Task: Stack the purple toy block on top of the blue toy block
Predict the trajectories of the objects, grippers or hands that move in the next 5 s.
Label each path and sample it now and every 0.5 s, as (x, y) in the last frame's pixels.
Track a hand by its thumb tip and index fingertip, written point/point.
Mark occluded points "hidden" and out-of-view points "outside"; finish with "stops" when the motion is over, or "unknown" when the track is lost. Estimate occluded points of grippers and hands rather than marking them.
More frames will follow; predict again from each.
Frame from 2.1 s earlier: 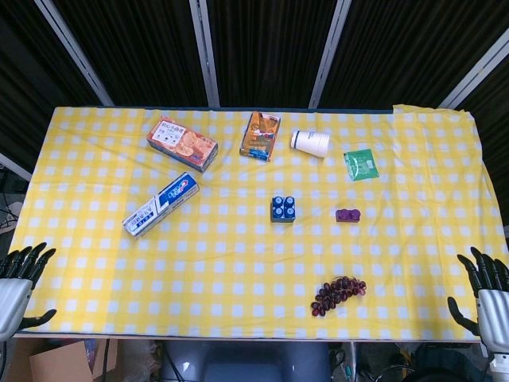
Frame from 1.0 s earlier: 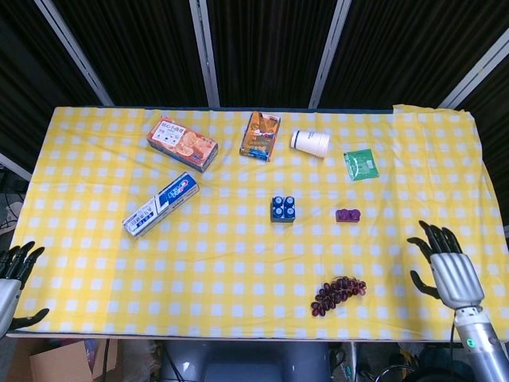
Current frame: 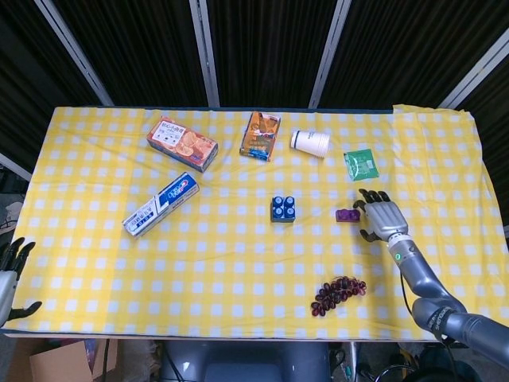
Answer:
purple toy block: (348, 216) (348, 216) (348, 217) (348, 217) (348, 218) (346, 218) (345, 217) (340, 215) (328, 213) (308, 213) (290, 216)
right robot hand: (361, 231)/(354, 206) (353, 227)/(347, 208) (353, 226)/(348, 209) (351, 225)/(347, 210) (348, 225)/(343, 211) (345, 225)/(340, 211) (344, 225)/(340, 211) (340, 222)/(334, 209) (327, 220)/(322, 207) (307, 221)/(302, 207) (289, 224)/(285, 209)

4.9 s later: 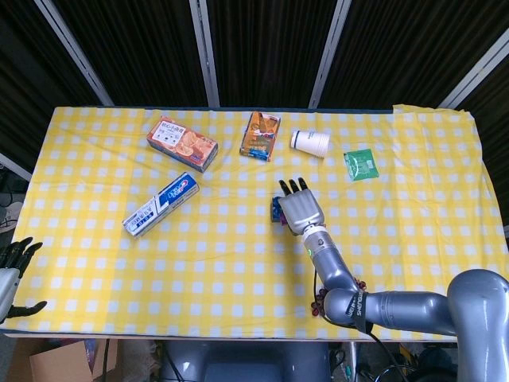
purple toy block: (292, 216) (283, 213) (283, 212) (283, 212) (285, 213) (285, 212) (287, 212) stops
robot's right hand: (283, 200) (274, 197) (273, 194) (275, 195) (278, 197) (280, 198) (283, 198) (285, 198) (285, 199) stops

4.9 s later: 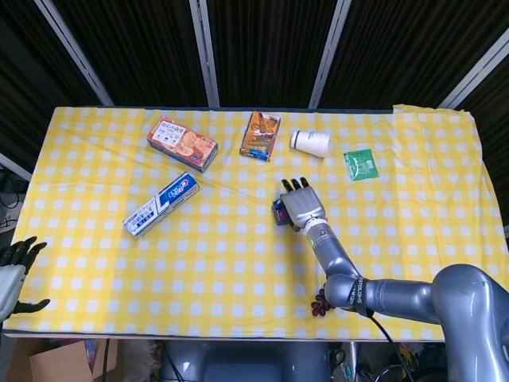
right robot hand: (293, 224)/(285, 203) (293, 225)/(285, 203) (296, 224)/(287, 202) (301, 226)/(289, 204) (299, 228)/(289, 208) (296, 230)/(288, 208) (295, 227)/(287, 207) (291, 227)/(282, 206) (315, 231)/(306, 206) (375, 261)/(369, 225) (424, 294)/(432, 248)

